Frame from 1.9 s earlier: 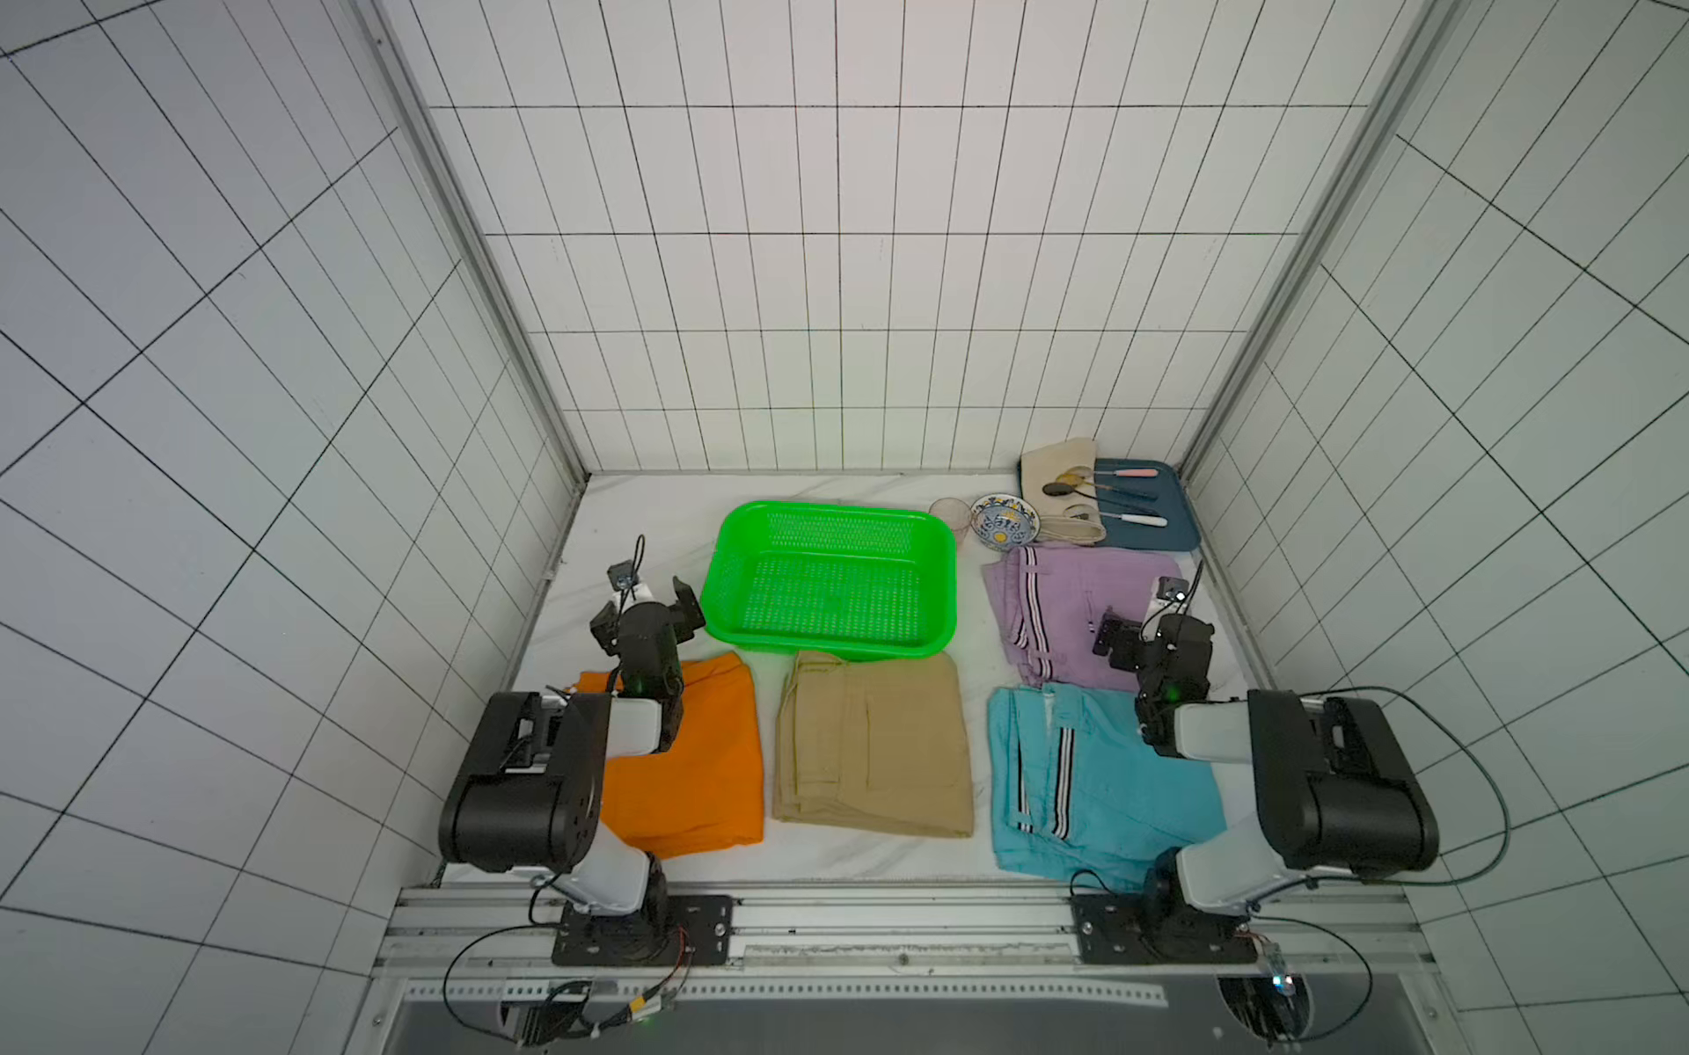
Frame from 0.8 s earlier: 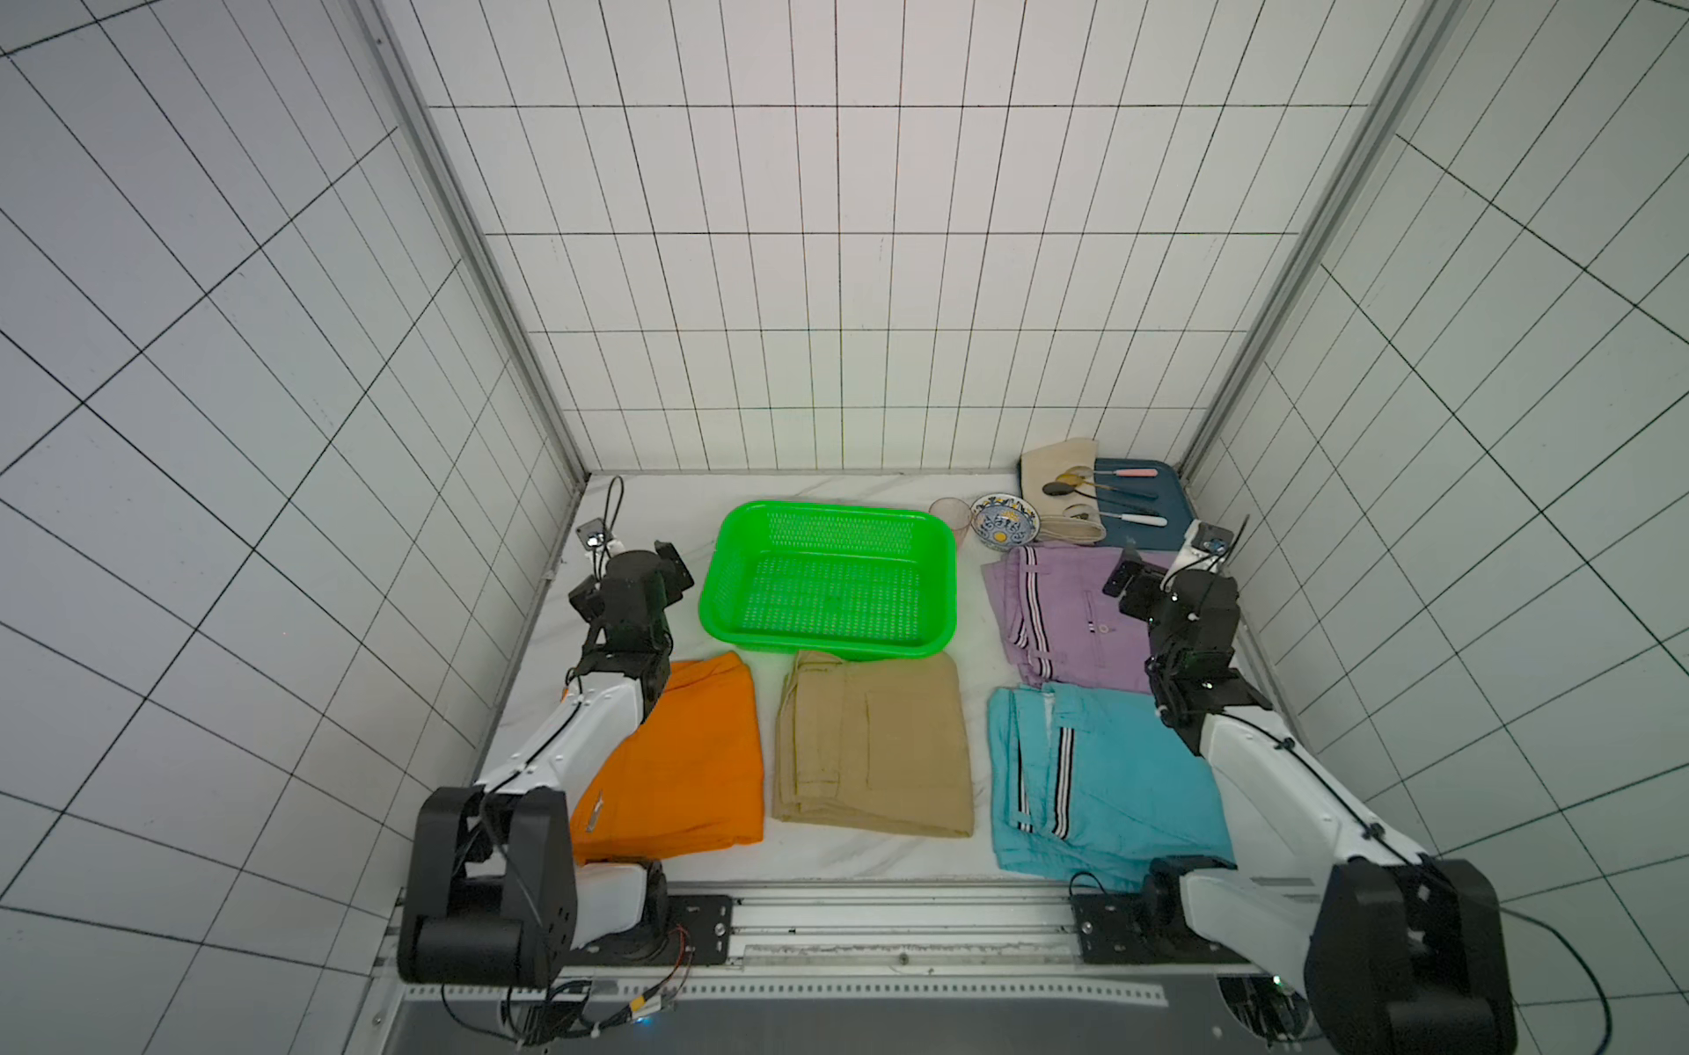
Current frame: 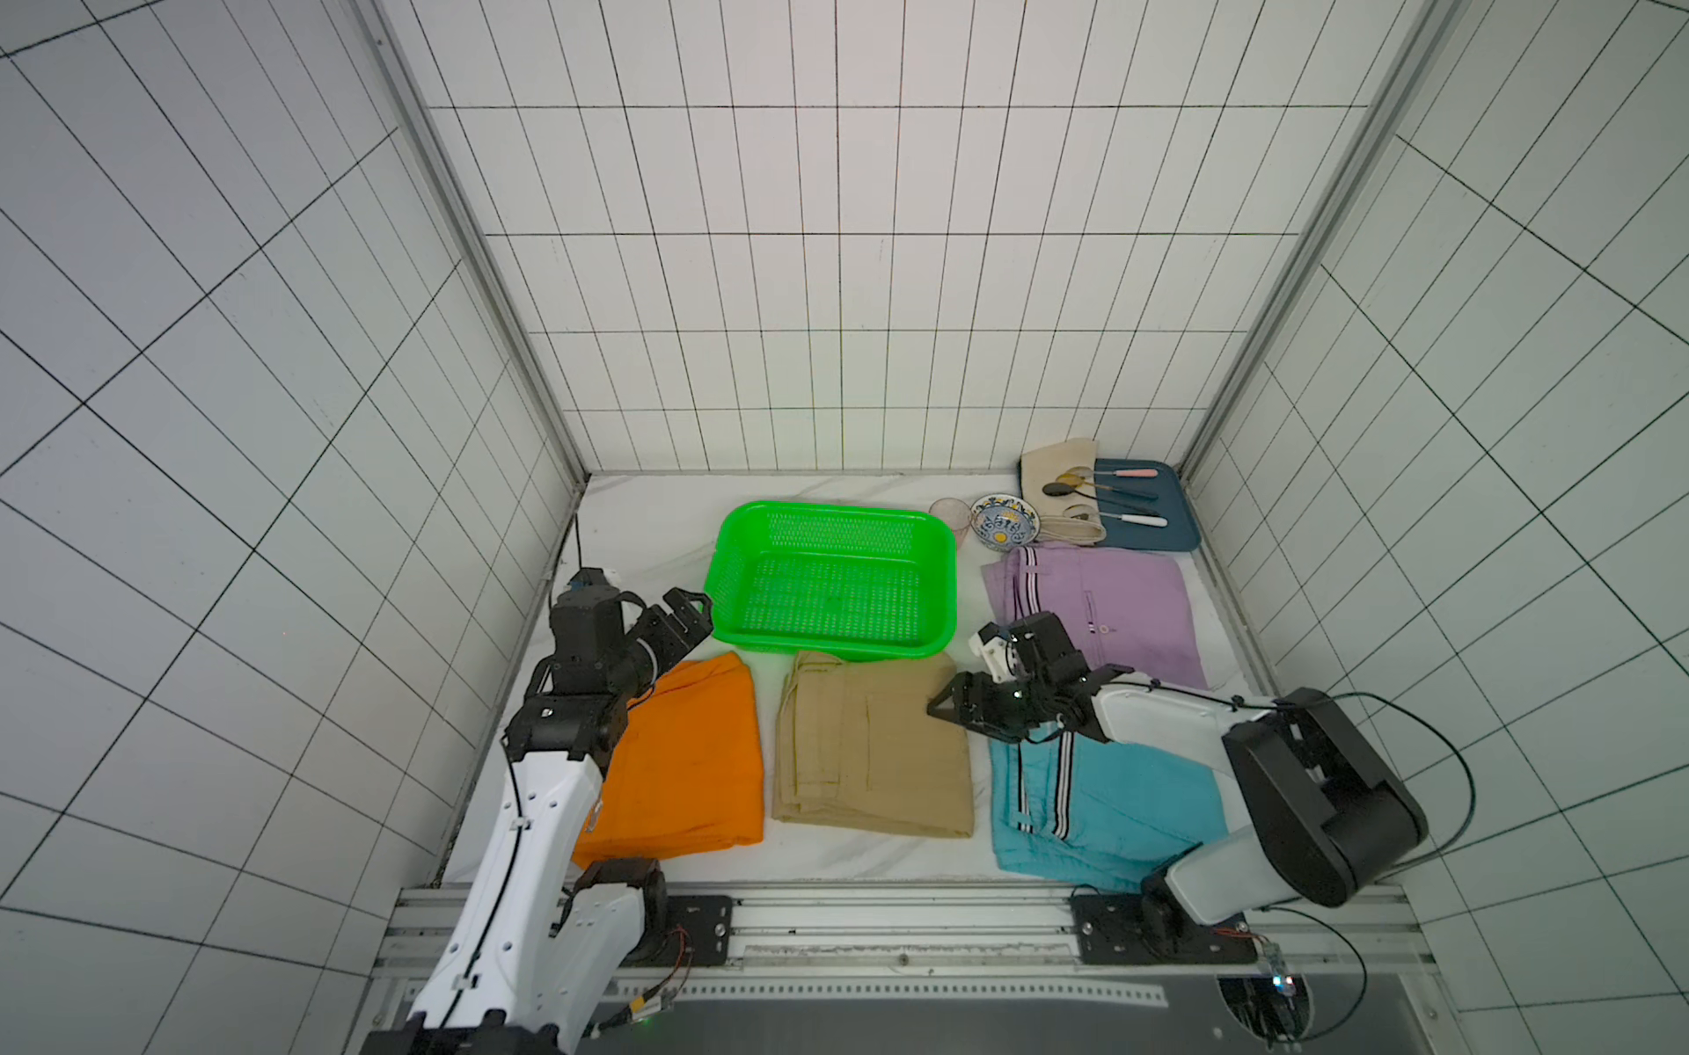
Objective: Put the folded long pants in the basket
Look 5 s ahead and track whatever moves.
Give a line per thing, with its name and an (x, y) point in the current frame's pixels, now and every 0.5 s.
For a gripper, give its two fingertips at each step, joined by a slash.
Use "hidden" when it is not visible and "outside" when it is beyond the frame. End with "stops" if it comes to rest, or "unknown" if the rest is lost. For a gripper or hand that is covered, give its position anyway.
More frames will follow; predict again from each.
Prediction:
folded khaki pants: (874, 744) (876, 744) (884, 741) (887, 741) (876, 749) (866, 636) (852, 567) (839, 568) (836, 588) stops
robot's left gripper: (660, 640)/(706, 599) (734, 691)/(775, 655) (776, 737)/(827, 708) (804, 727)/(825, 716) (806, 714)/(810, 712) (782, 605)/(786, 602) (776, 540)/(780, 537) (773, 545)/(777, 542) (773, 576)/(777, 573) (756, 577)/(793, 546) (682, 560)/(737, 521)
robot's right gripper: (929, 710)/(963, 723) (936, 711)/(939, 712) (945, 708)/(950, 710) (943, 709)/(947, 711) (932, 714)/(937, 715) (940, 610)/(945, 610) (922, 538)/(926, 539) (899, 544)/(904, 544) (895, 573)/(900, 573) (885, 568)/(916, 574) (920, 520)/(965, 524)

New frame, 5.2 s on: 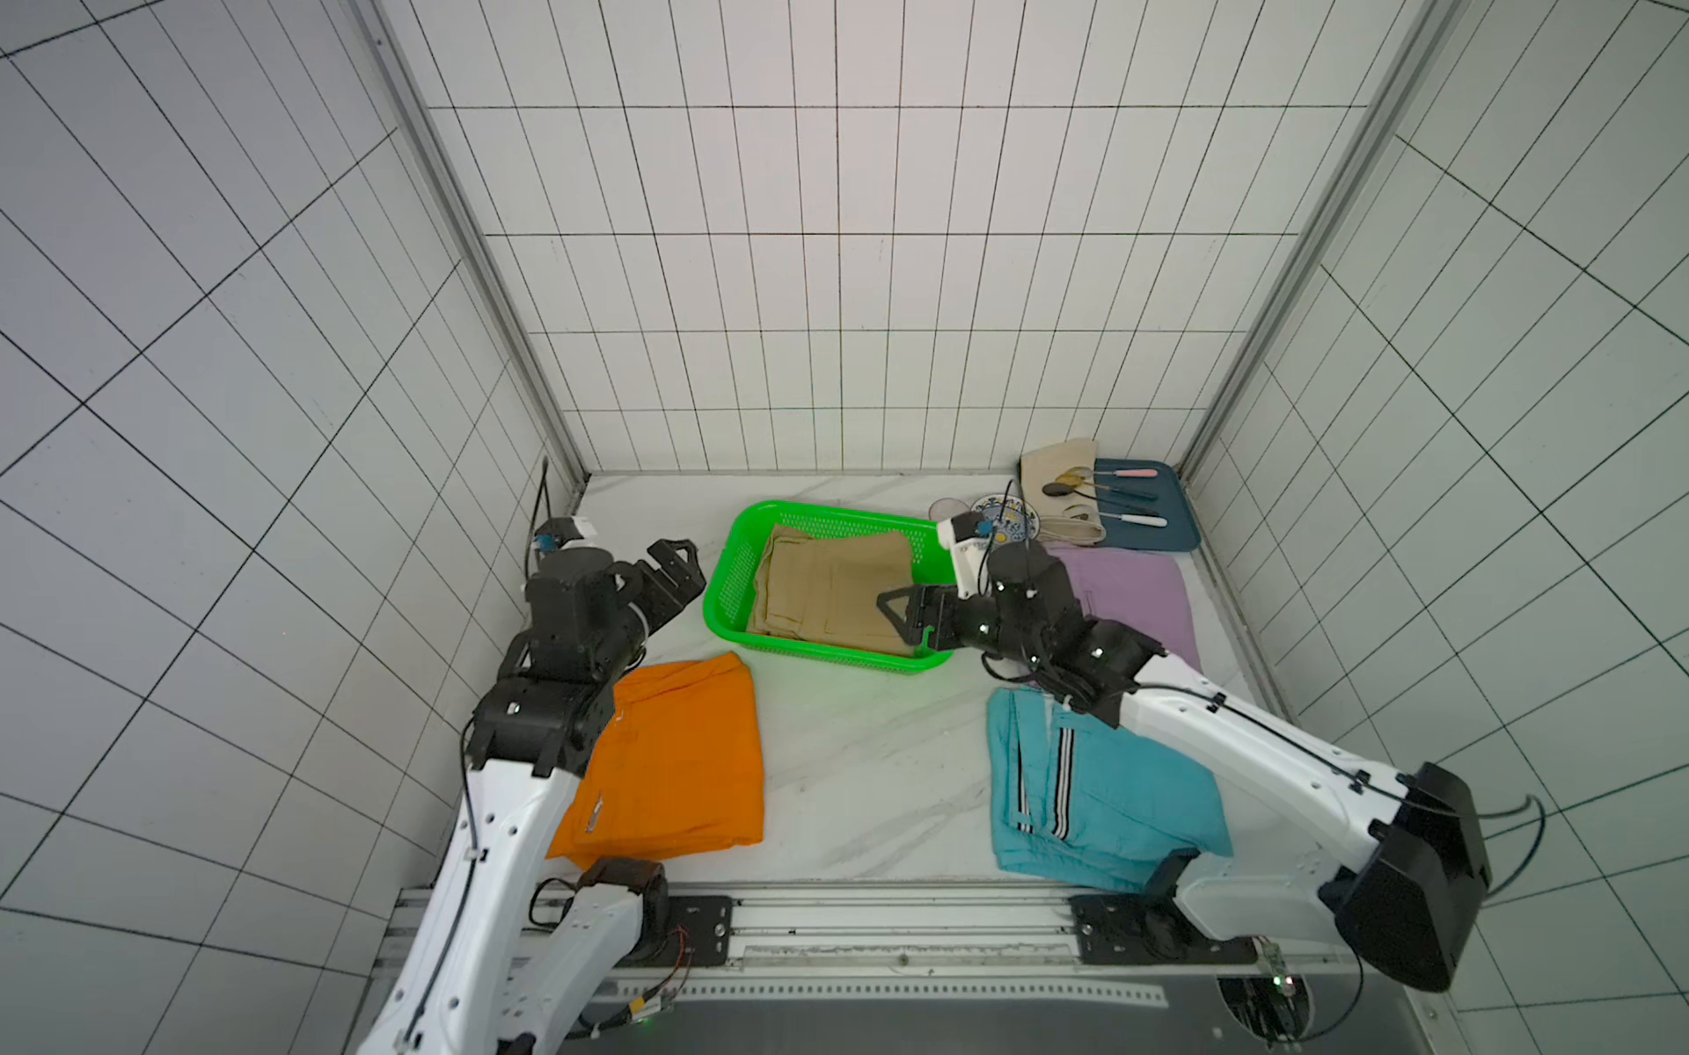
folded orange pants: (657, 757) (660, 758) (665, 761) (757, 783) (836, 785) (864, 775) (858, 773) (850, 783) (841, 693) (843, 596) (849, 570)
robot's left gripper: (637, 588)/(691, 544) (593, 661)/(654, 619) (591, 665)/(654, 622) (619, 661)/(682, 622) (696, 757)/(745, 715) (748, 755)/(784, 723) (781, 747)/(782, 746) (780, 739)/(784, 736) (765, 653)/(770, 650) (768, 537)/(773, 533) (788, 535)/(792, 531)
robot's right gripper: (880, 599)/(920, 596) (770, 772)/(809, 766) (748, 758)/(749, 758) (856, 787)/(859, 787) (949, 780)/(953, 780) (952, 784)/(955, 784) (945, 778)/(948, 779) (935, 782)/(938, 782) (947, 703)/(950, 702) (925, 587)/(929, 587) (927, 565)/(930, 565)

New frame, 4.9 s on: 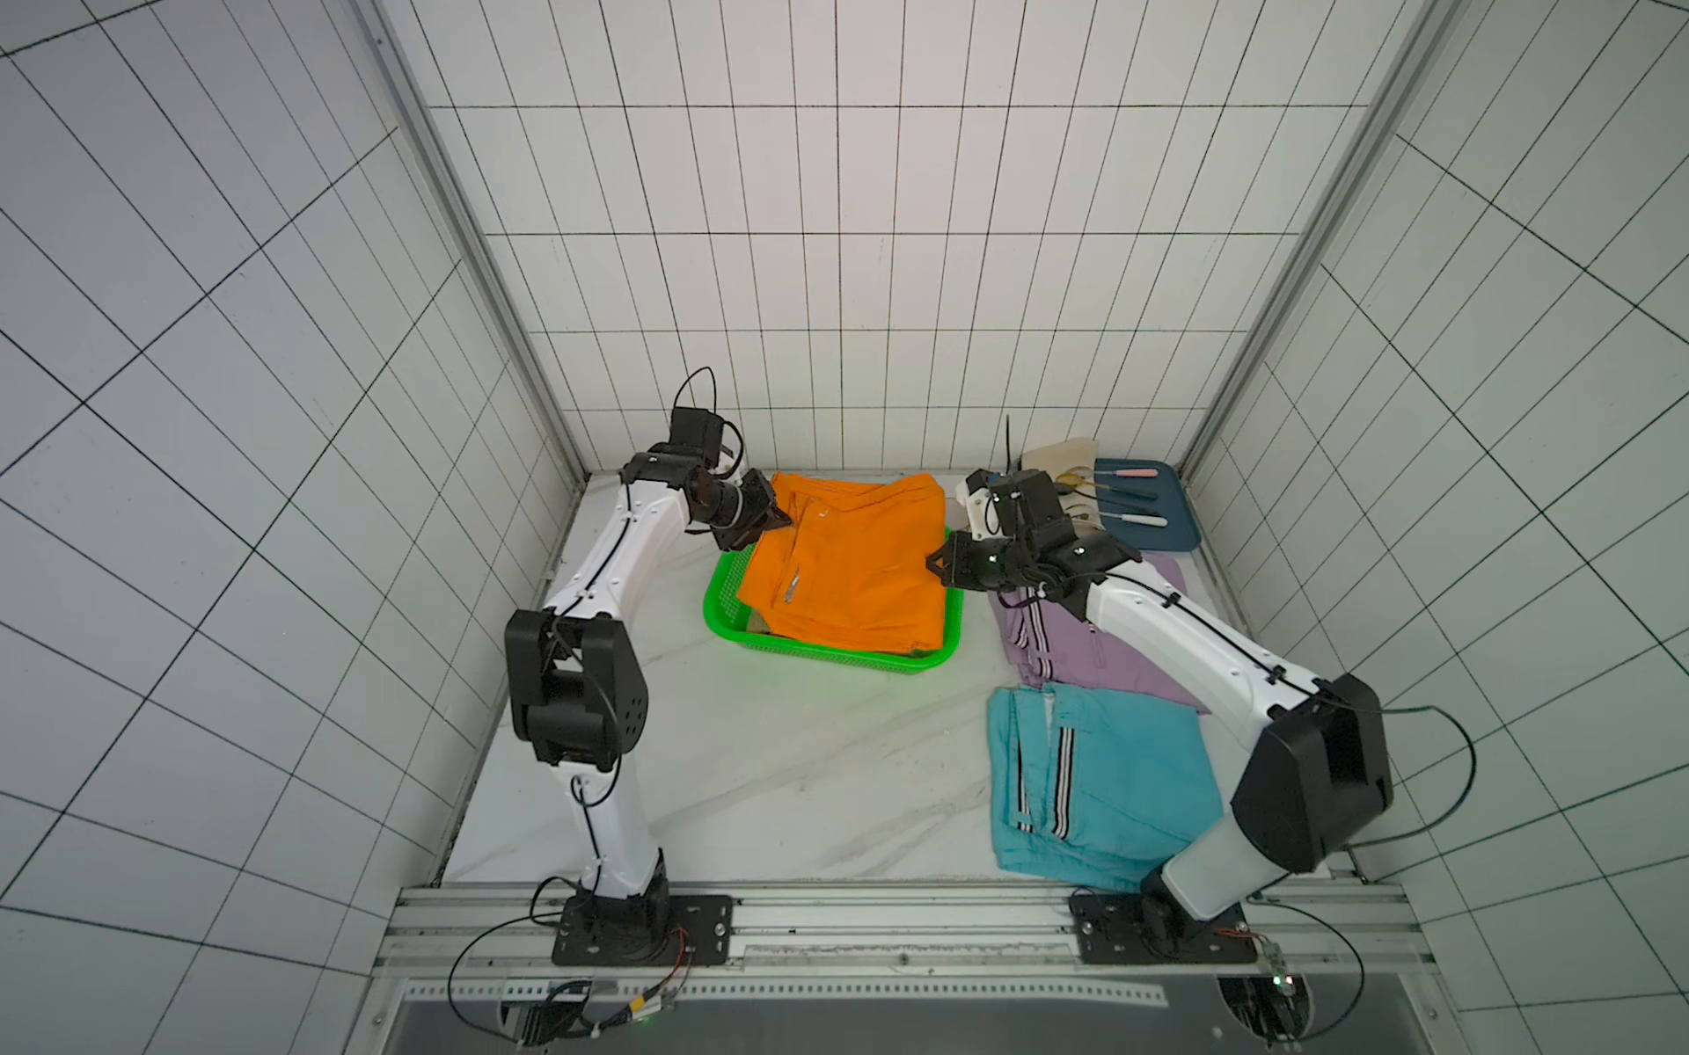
folded turquoise pants: (1106, 783) (1106, 783) (1106, 783) (1106, 783) (1106, 783) (1106, 783) (1106, 783) (1106, 783) (1106, 783) (1104, 784) (1062, 781)
robot's left gripper: (784, 524)/(789, 520) (782, 548)/(786, 545) (780, 547)/(783, 544) (763, 552)/(788, 528) (793, 548)/(812, 528) (786, 603)/(803, 581) (758, 600)/(779, 574) (788, 626)/(829, 596) (889, 802)/(945, 793) (1005, 775)/(1041, 765) (980, 780)/(982, 779)
robot's right gripper: (930, 562)/(934, 563) (923, 585)/(926, 586) (918, 587)/(922, 588) (923, 580)/(945, 584) (928, 528)/(942, 529) (917, 554)/(927, 554) (907, 552)/(925, 552) (979, 529)/(1026, 535) (1089, 587)/(1144, 593) (1073, 583)/(1130, 593) (1061, 583)/(1125, 593)

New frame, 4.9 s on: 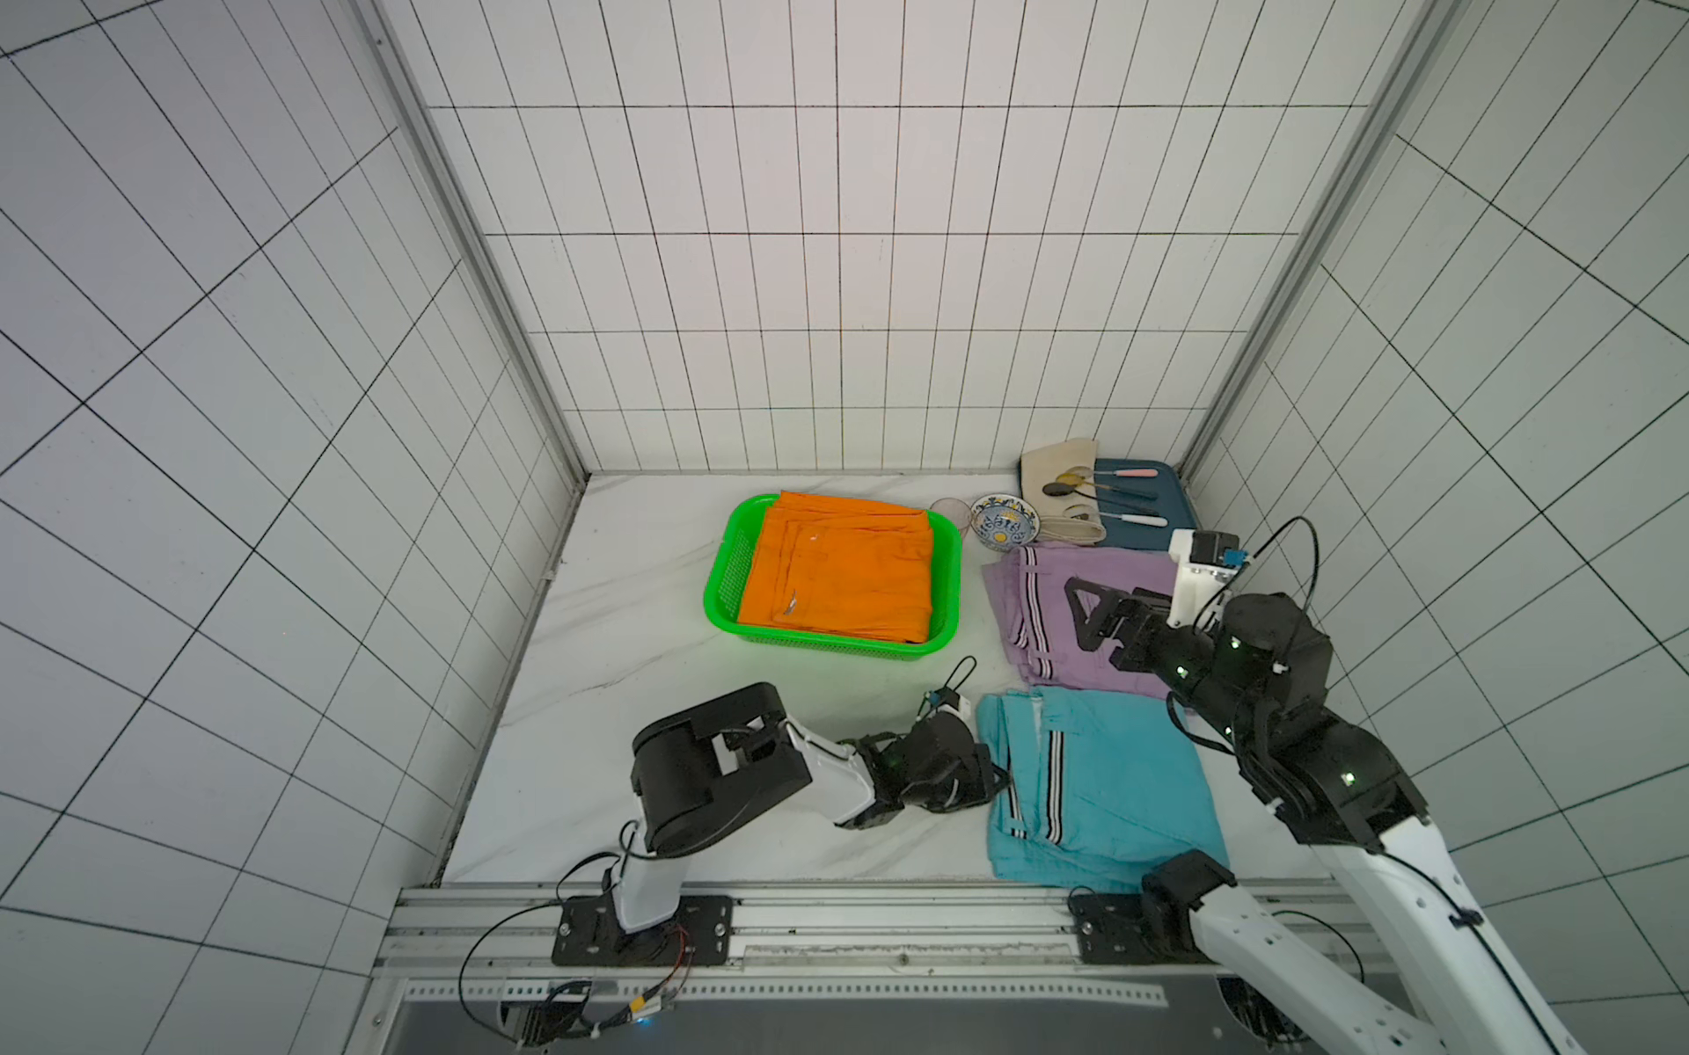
folded turquoise pants: (1098, 789) (916, 752) (876, 761) (862, 765) (858, 763) (859, 720) (852, 606) (854, 566) stops
robot's left gripper: (1003, 779)/(1005, 778) (841, 730)/(843, 729) (776, 758)/(779, 757) (778, 760)/(781, 759) (779, 754)/(782, 753) (770, 716)/(772, 715) (769, 575)/(771, 573) (775, 533)/(777, 531) (769, 564)/(770, 562) (757, 574)/(770, 559) (742, 559)/(745, 556)
robot's right gripper: (1067, 583)/(1130, 593) (1034, 602)/(1077, 610) (966, 685)/(993, 697) (927, 717)/(954, 725) (920, 726)/(924, 726) (926, 689)/(930, 689) (950, 573)/(954, 573) (931, 523)/(935, 524) (919, 555)/(923, 555) (913, 558)/(926, 560) (940, 522)/(959, 523)

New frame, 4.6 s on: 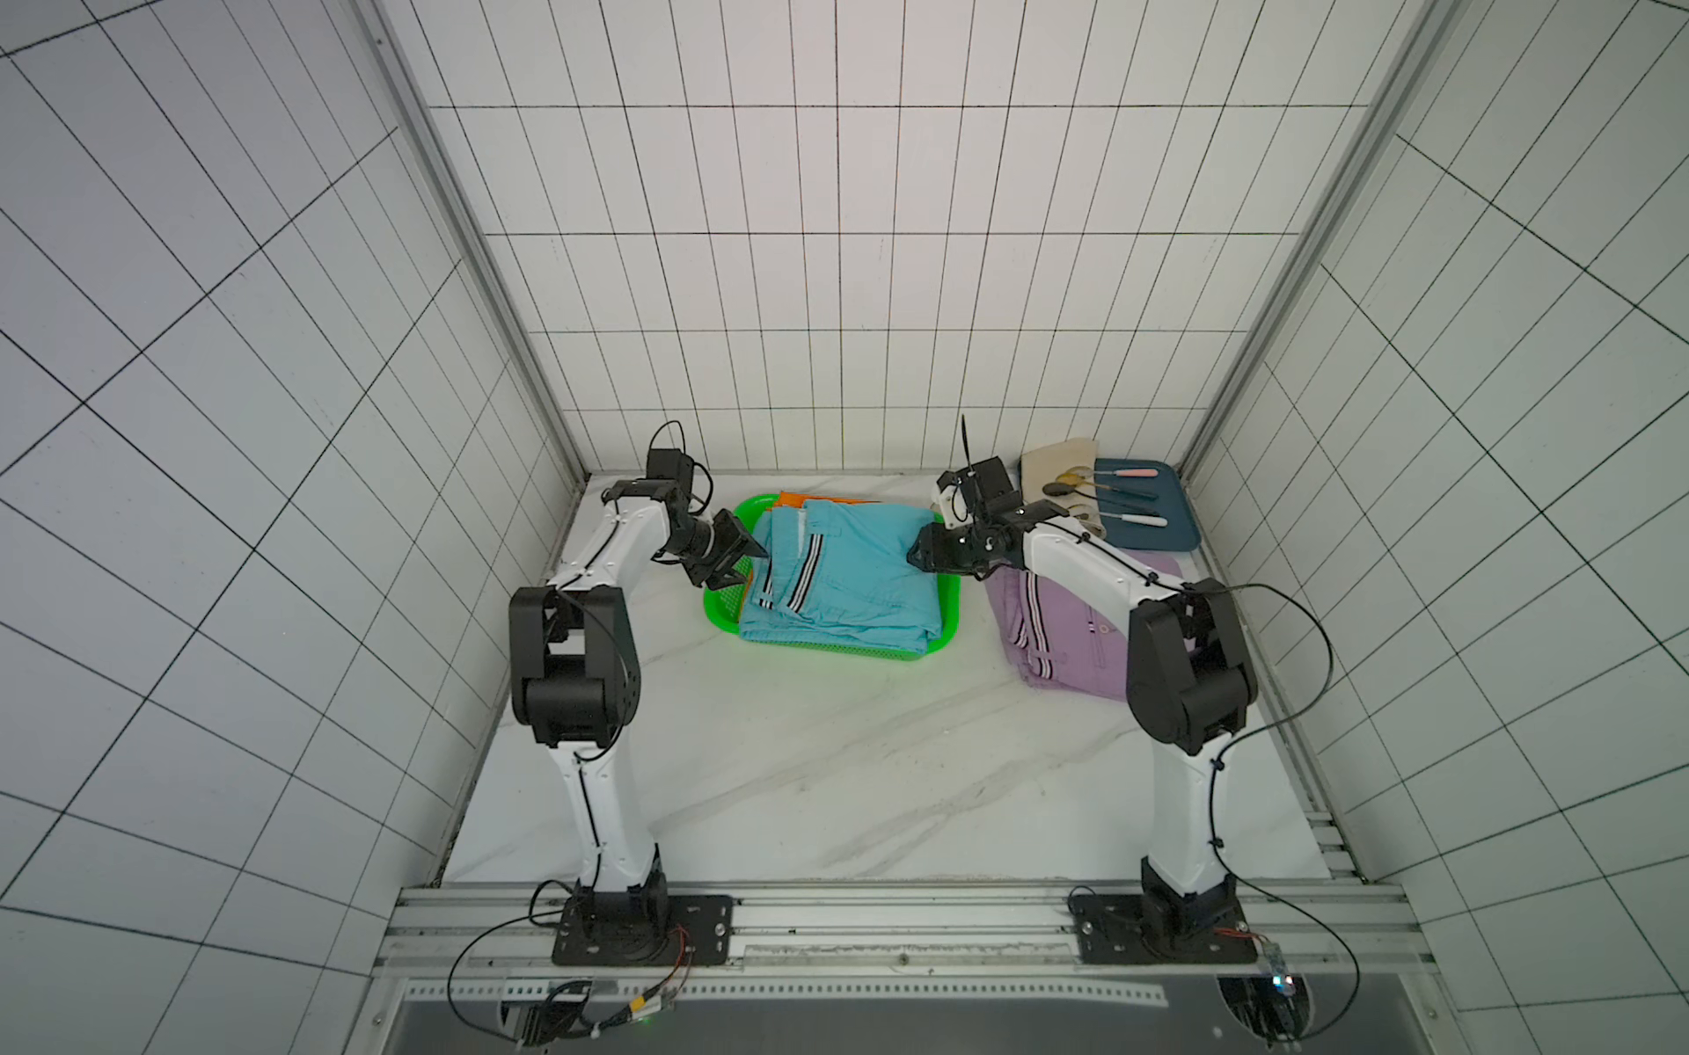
robot's left gripper: (748, 577)/(769, 554) (744, 556)/(745, 555) (777, 610)/(777, 609) (774, 604)/(774, 604) (788, 489)/(789, 488) (783, 537)/(784, 537) (764, 540)/(788, 511) (872, 659)/(918, 643) (968, 746)/(1027, 734) (1011, 702)/(1067, 685) (1032, 670)/(1052, 663)
robot's right gripper: (910, 556)/(932, 559) (929, 526)/(943, 525) (877, 623)/(880, 623) (879, 614)/(885, 616) (903, 512)/(909, 512) (917, 553)/(919, 553) (940, 540)/(974, 544) (1093, 531)/(1146, 547) (1132, 568)/(1200, 584) stops

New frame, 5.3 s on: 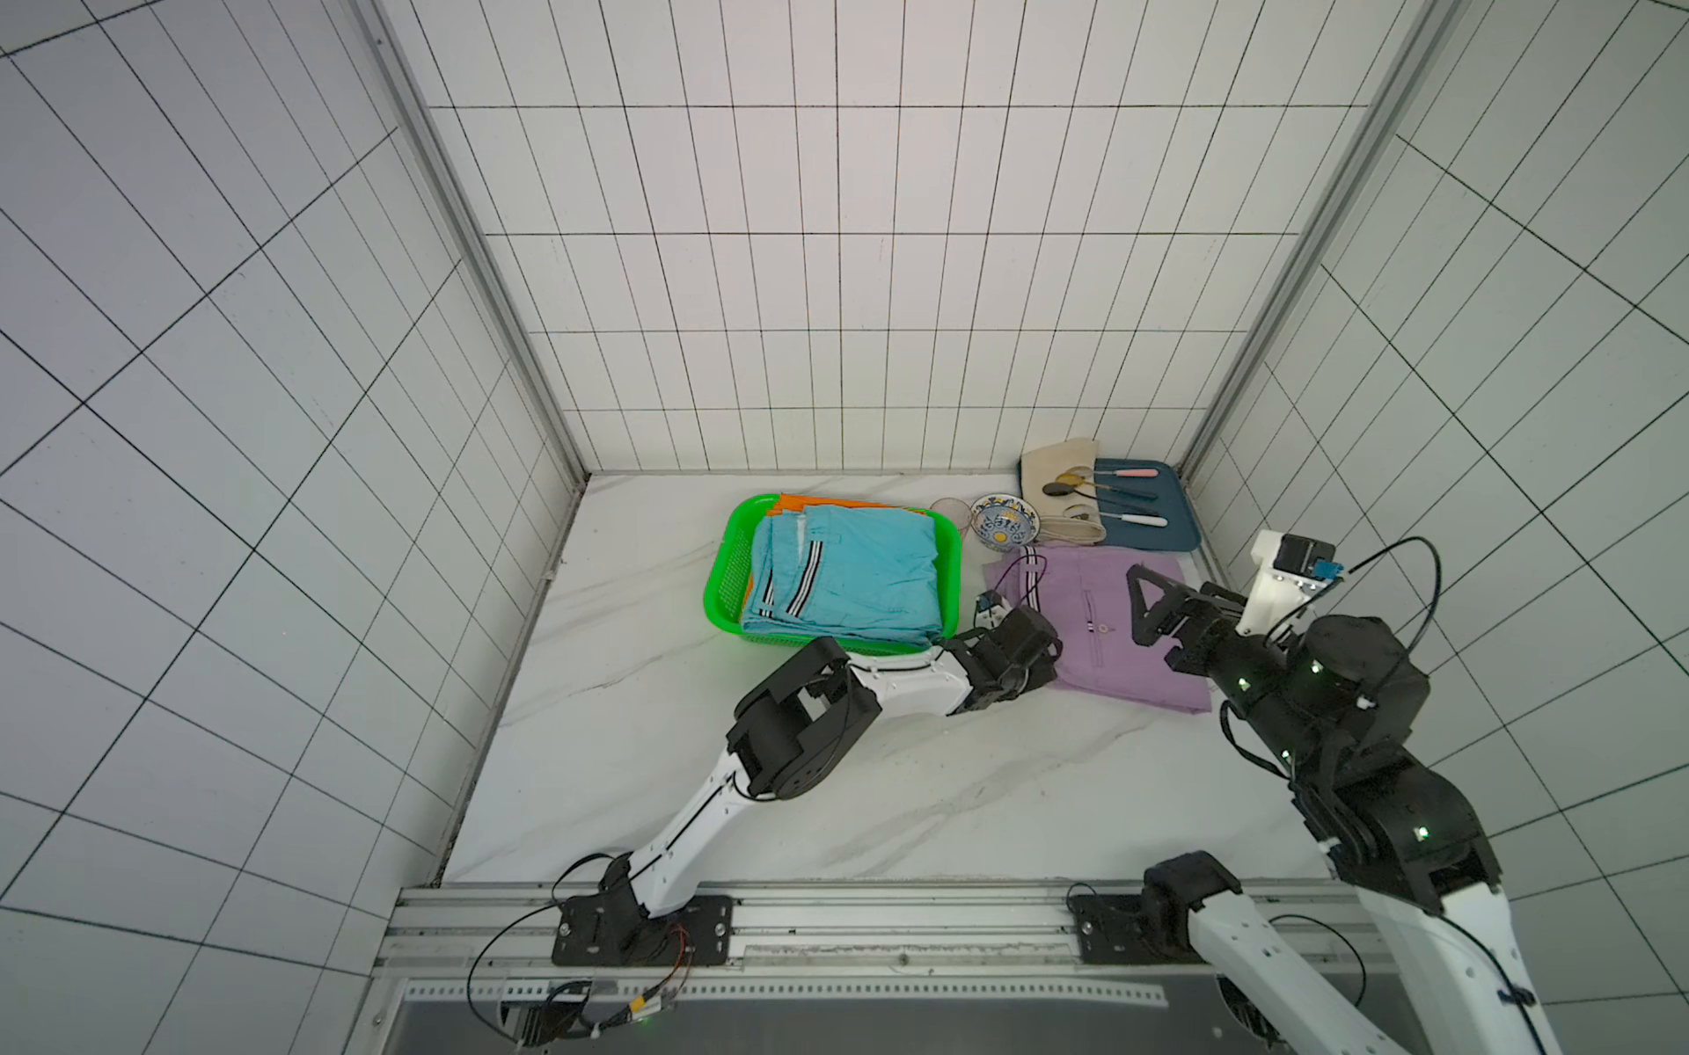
folded purple pants: (1098, 622) (1045, 723) (966, 758) (913, 771) (897, 770) (897, 770) (902, 764) (902, 759) (881, 744) (870, 636) (860, 570)
robot's left gripper: (1039, 669)/(1041, 668) (971, 770)/(975, 770) (893, 820)/(897, 820) (807, 820)/(824, 816) (757, 803)/(815, 782) (742, 761)/(782, 725) (819, 741)/(836, 729) (835, 738)/(839, 735) (793, 725)/(797, 722) (781, 609)/(786, 606) (784, 531)/(789, 527)
robot's right gripper: (1130, 569)/(1199, 586) (1122, 570)/(1191, 588) (1081, 639)/(1142, 669) (1004, 714)/(1041, 746) (967, 725)/(1002, 753) (978, 738)/(980, 740) (968, 732)/(970, 734) (972, 732)/(975, 733) (968, 698)/(970, 699) (967, 589)/(970, 589) (941, 519)/(944, 520)

